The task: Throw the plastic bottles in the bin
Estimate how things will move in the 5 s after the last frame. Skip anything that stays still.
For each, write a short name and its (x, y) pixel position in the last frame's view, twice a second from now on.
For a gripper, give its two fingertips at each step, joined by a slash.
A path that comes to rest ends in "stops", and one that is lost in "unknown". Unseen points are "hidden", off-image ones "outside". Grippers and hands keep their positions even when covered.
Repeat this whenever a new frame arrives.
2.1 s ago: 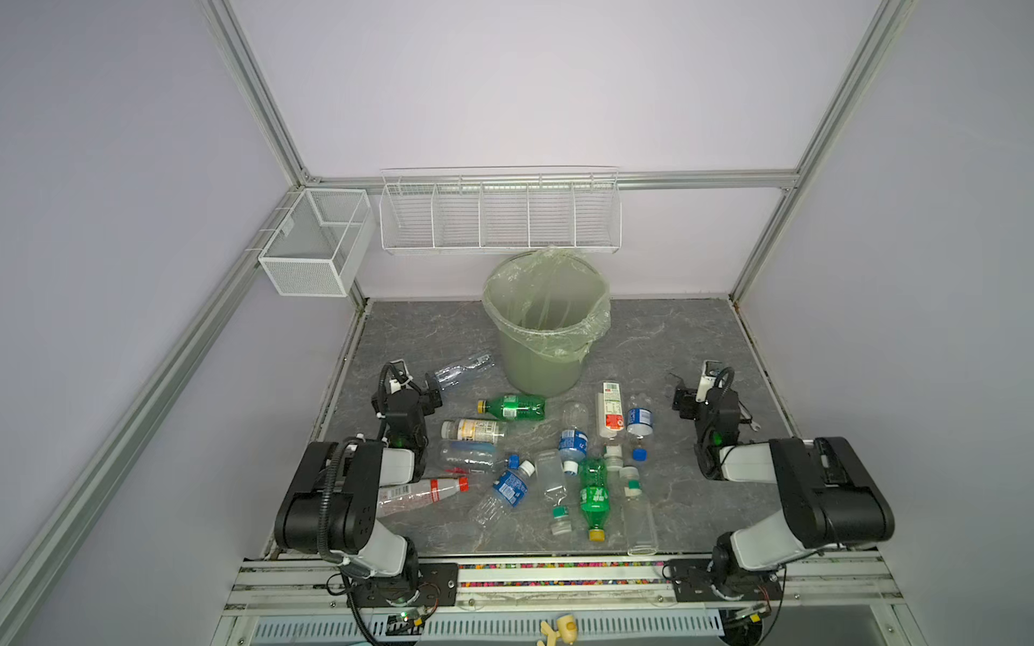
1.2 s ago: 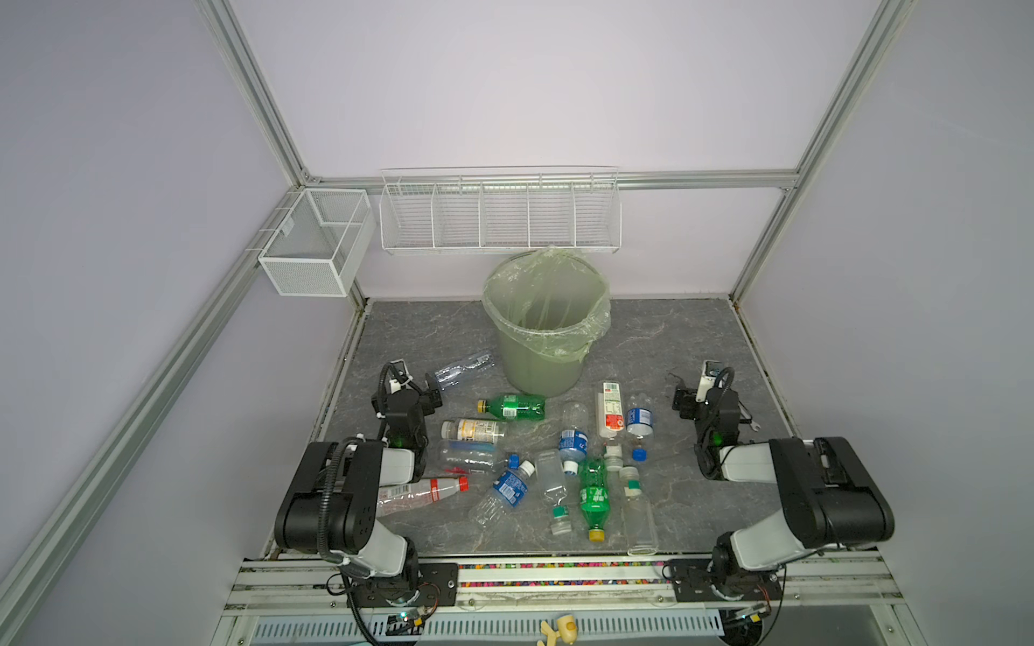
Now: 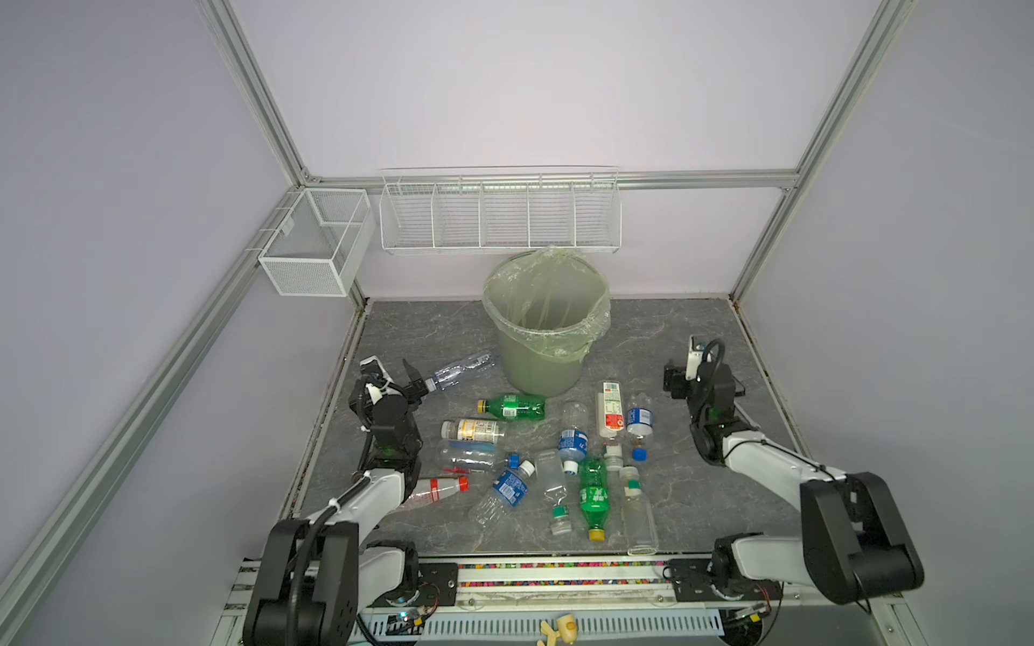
bottle with white and red label: (611, 422) (611, 422) (611, 422) (611, 422) (611, 422) (611, 422) (611, 422) (608, 422) (610, 414) (631, 394) (635, 360)
left gripper: (360, 370)/(406, 360) (380, 358)/(418, 352) (418, 373)/(438, 370) (429, 376)/(446, 387) stops
right gripper: (667, 365)/(669, 391) (658, 362)/(657, 387) (637, 386)/(636, 412) (599, 403)/(601, 430) (586, 398)/(589, 425) (586, 394)/(589, 419) (593, 392)/(596, 417) (593, 395)/(597, 417) (596, 390)/(600, 412) (620, 375)/(624, 399) (624, 342)/(631, 371)

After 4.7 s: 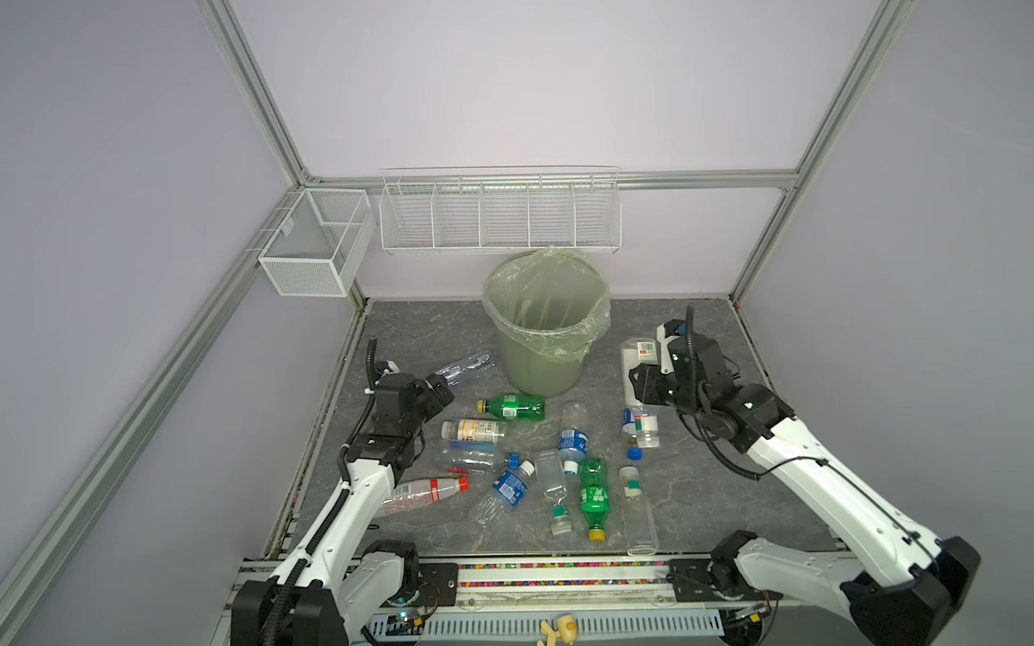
bottle with white and red label: (643, 389) (630, 340) (609, 295) (570, 286) hidden hidden hidden hidden hidden hidden hidden
left gripper: (433, 378)/(449, 392) (433, 378)/(449, 393) (433, 378)/(449, 394) (432, 378)/(449, 395) (431, 378)/(448, 396) (433, 380)/(449, 397) (430, 384)/(446, 401) (439, 397)/(454, 413) (454, 415)/(465, 430) (467, 425)/(472, 444) (473, 436)/(469, 464)
right gripper: (632, 371)/(637, 397) (619, 322)/(627, 353) (598, 277)/(610, 312) (565, 248)/(575, 282) (556, 237)/(565, 271) (586, 289)/(599, 323) (596, 339)/(606, 368) (605, 369)/(614, 397) (611, 378)/(618, 406) (617, 386)/(624, 413) (619, 389)/(625, 415)

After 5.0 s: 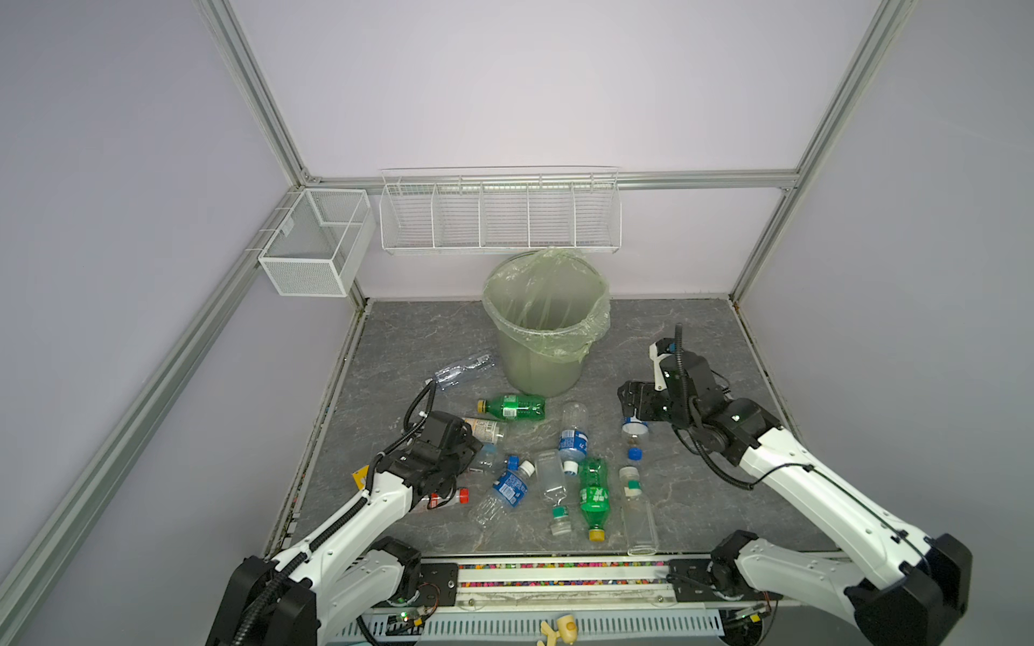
square clear bottle with blue cap: (478, 455) (477, 452) (474, 451) (472, 451) (467, 452) (462, 456) (456, 457) (449, 437) (453, 402) (456, 356) (459, 307)
left gripper: (473, 436)/(469, 464) (475, 436)/(462, 465) (476, 436)/(461, 464) (477, 438)/(460, 462) (475, 439)/(457, 462) (470, 442)/(452, 465) (464, 443)/(446, 467) (455, 424)/(438, 448) (458, 388)/(444, 412) (458, 340)/(452, 366) (461, 289)/(460, 318)

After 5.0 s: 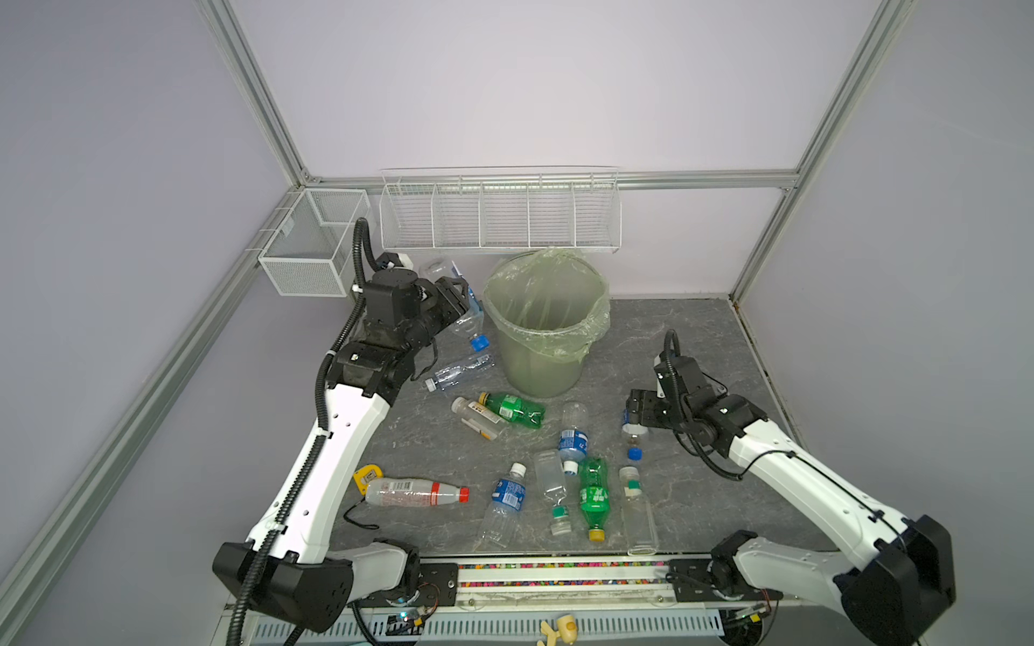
square clear bottle with blue cap: (459, 304) (459, 321) (477, 297) (524, 303) (540, 322) stops
left gripper: (462, 286)/(460, 315) (462, 304)/(462, 332) (481, 282)/(480, 312) (520, 237)/(527, 265) (521, 228)/(529, 260) (492, 273)/(500, 304) (473, 315)/(486, 343) (463, 344)/(477, 370) (455, 366)/(470, 390) (453, 374)/(466, 396) (450, 380)/(463, 401)

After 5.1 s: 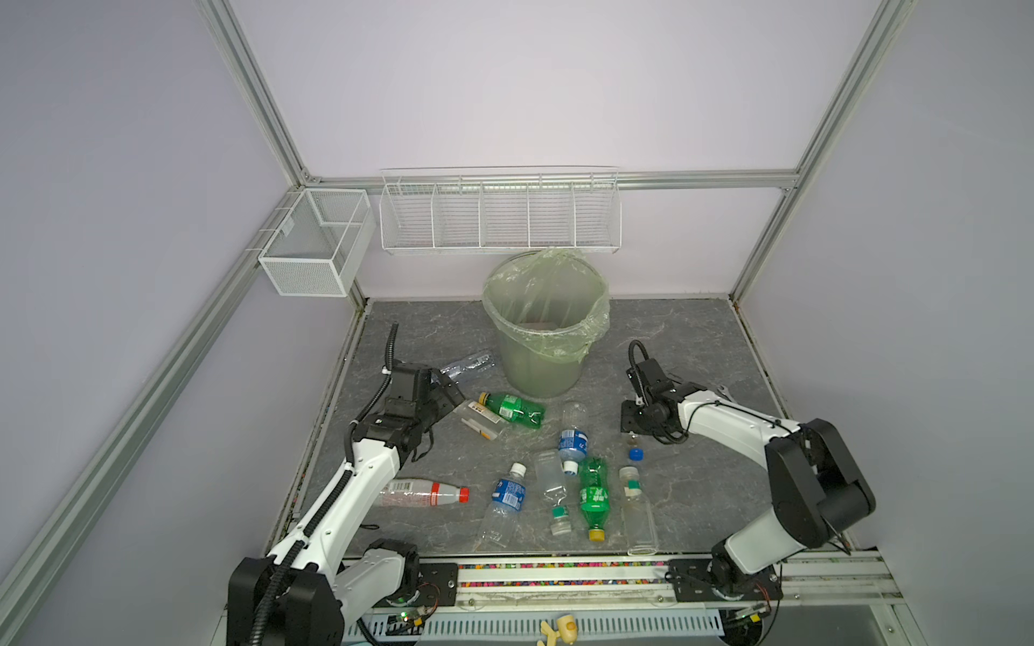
blue-label bottle with blue cap: (635, 425) (643, 415) (653, 391) (660, 370) (653, 352) (633, 330) (613, 308) (580, 291) (547, 313) stops
left gripper: (449, 380)/(462, 401) (446, 378)/(459, 399) (449, 373)/(464, 396) (453, 373)/(467, 395) (449, 376)/(462, 399) (444, 380)/(457, 403) (443, 382)/(456, 404) (443, 381)/(456, 404) (440, 380)/(453, 403) (436, 385)/(449, 406) (430, 397)/(439, 422)
right gripper: (622, 405)/(622, 430) (630, 399)/(630, 423) (641, 381)/(643, 405) (645, 366)/(653, 393) (637, 349)/(647, 378) (617, 329)/(628, 358) (597, 307)/(607, 336) (566, 274)/(575, 302) (556, 286)/(566, 315) (583, 323)/(594, 352) (600, 359)/(611, 388)

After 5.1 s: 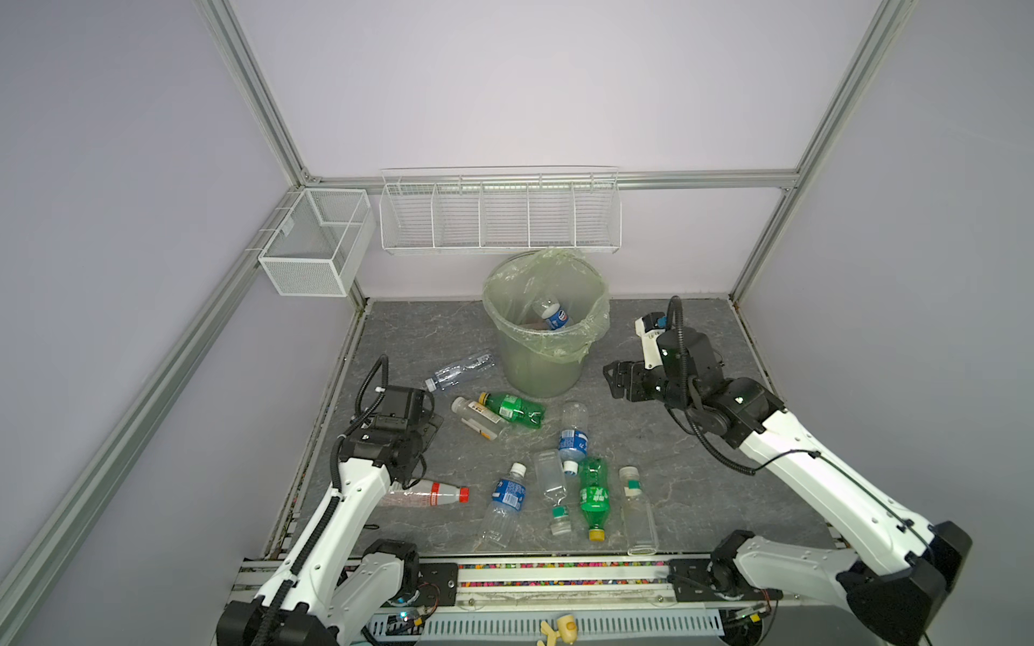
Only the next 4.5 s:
clear bottle with red cap: (415, 493) (415, 493) (414, 494) (414, 490) (414, 483) (418, 459) (430, 410) (442, 360) (456, 306) (464, 273)
left gripper: (428, 401)/(436, 428) (443, 431)/(433, 460) (433, 465)/(421, 505) (429, 477)/(418, 518) (428, 474)/(420, 507) (434, 451)/(424, 480) (449, 410)/(436, 434) (462, 367)/(452, 391) (475, 318)/(466, 346) (483, 289)/(475, 318)
right gripper: (604, 368)/(614, 397) (612, 381)/(622, 410) (611, 381)/(621, 410) (611, 382)/(620, 410) (612, 383)/(621, 410) (613, 384)/(622, 412) (616, 388)/(624, 415) stops

